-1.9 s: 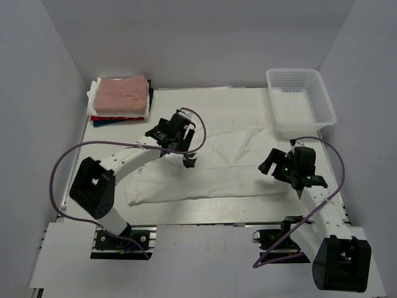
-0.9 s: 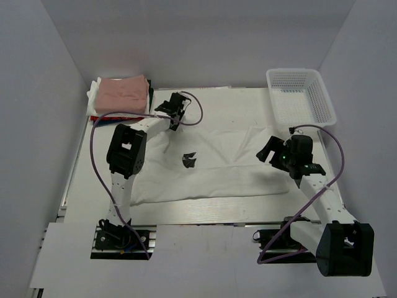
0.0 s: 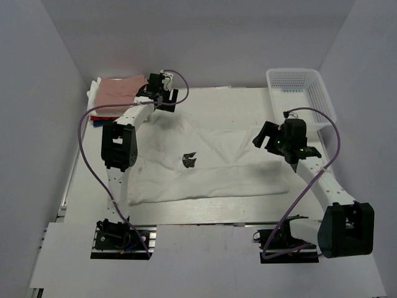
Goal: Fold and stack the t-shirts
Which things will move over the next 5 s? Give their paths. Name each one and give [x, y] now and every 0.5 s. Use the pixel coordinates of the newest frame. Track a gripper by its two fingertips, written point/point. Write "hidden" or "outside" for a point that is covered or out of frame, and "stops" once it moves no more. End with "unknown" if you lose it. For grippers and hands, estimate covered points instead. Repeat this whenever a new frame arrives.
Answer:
robot's left gripper: [155, 105]/[171, 109] [166, 118]/[182, 118] [171, 110]/[186, 112] [168, 105]/[183, 107] [164, 100]/[180, 101] [174, 102]/[174, 102] [166, 102]/[166, 102] [166, 100]/[166, 100] [159, 97]/[159, 97] [150, 123]/[150, 123] [143, 154]/[143, 154]
robot's right gripper: [254, 141]/[271, 146] [253, 140]/[270, 146] [252, 141]/[269, 147] [250, 131]/[267, 135] [249, 130]/[267, 133] [250, 129]/[268, 133] [252, 123]/[267, 130] [259, 125]/[267, 129] [267, 128]/[267, 128] [270, 135]/[270, 135] [274, 148]/[274, 148]

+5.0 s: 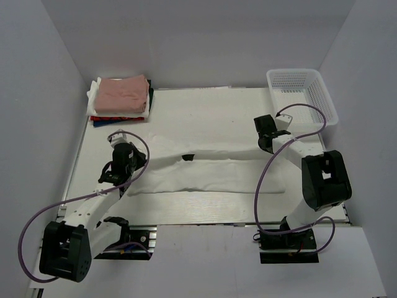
white t-shirt: [202, 168] [202, 168] [203, 167] [206, 161] [197, 156] [196, 155] [196, 153] [196, 153] [196, 153] [195, 145] [195, 133]
robot's left gripper: [143, 154]/[143, 154] [140, 173]/[156, 162] [157, 156]/[172, 147] [177, 122]/[190, 114] [202, 100]/[211, 95] [201, 99]/[212, 94] [169, 123]/[184, 121] [163, 201]/[178, 195] [174, 209]/[174, 209] [180, 186]/[180, 186] [180, 142]/[180, 142]
robot's right gripper: [274, 148]/[274, 148] [267, 154]/[286, 162] [235, 151]/[251, 154] [224, 173]/[240, 171] [202, 209]/[209, 197] [196, 204]/[202, 189] [212, 200]/[225, 191] [217, 215]/[230, 211] [223, 213]/[224, 213] [219, 190]/[219, 190] [218, 144]/[218, 144]

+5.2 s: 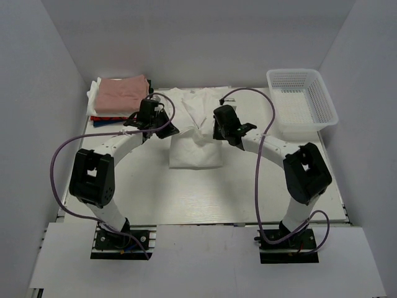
white t-shirt: [195, 128] [195, 127] [195, 127] [195, 127] [194, 128] [194, 136] [195, 145] [195, 141] [195, 137] stops
robot's left gripper: [178, 131]/[178, 131] [175, 129]/[181, 125] [162, 148]/[177, 139] [168, 164]/[175, 160] [172, 165]/[172, 165] [171, 164]/[171, 164] [167, 154]/[167, 154] [166, 122]/[166, 122] [168, 116]/[168, 116] [161, 121]/[176, 114] [163, 129]/[178, 124]
robot's right gripper: [216, 132]/[216, 132] [211, 124]/[217, 124] [213, 142]/[230, 142] [211, 160]/[226, 162] [216, 160]/[216, 160] [224, 166]/[224, 166] [227, 158]/[227, 158] [224, 122]/[224, 122] [220, 113]/[220, 113] [211, 112]/[226, 114] [207, 125]/[222, 125]

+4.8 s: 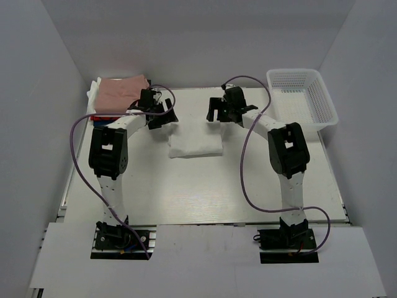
white t-shirt: [195, 137] [195, 137] [195, 140] [196, 139] [197, 138] [197, 138] [202, 140] [198, 133] [174, 112] [142, 91] [136, 87]
robot's left gripper: [161, 126]/[177, 120] [170, 126]/[181, 123] [182, 129]/[182, 129] [180, 126]/[180, 126] [173, 121]/[183, 119] [168, 127]/[181, 126] [182, 132]/[188, 133] [185, 123]/[185, 123] [169, 97]/[169, 97] [140, 74]/[140, 74] [130, 70]/[130, 70]
robot's right gripper: [208, 118]/[223, 118] [206, 125]/[217, 125] [208, 128]/[208, 128] [214, 127]/[214, 127] [213, 122]/[224, 123] [219, 123]/[232, 123] [222, 130]/[235, 131] [227, 132]/[241, 132] [229, 131]/[244, 131] [229, 130]/[244, 130] [225, 129]/[240, 129]

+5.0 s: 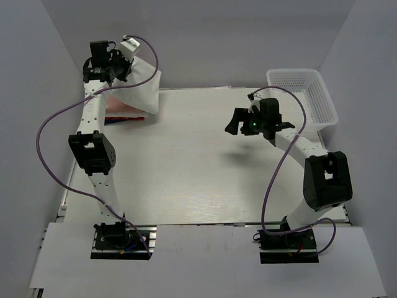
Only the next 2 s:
white t-shirt: [136, 88] [125, 82] [123, 87] stops
robot's left gripper: [130, 70]/[130, 70] [111, 66]/[111, 66] [99, 77]/[115, 84] [96, 75]/[114, 78] [125, 98]/[141, 95]
robot's right gripper: [225, 129]/[240, 129] [222, 129]/[237, 129] [219, 127]/[234, 127] [217, 129]/[233, 128] [223, 138]/[239, 137]

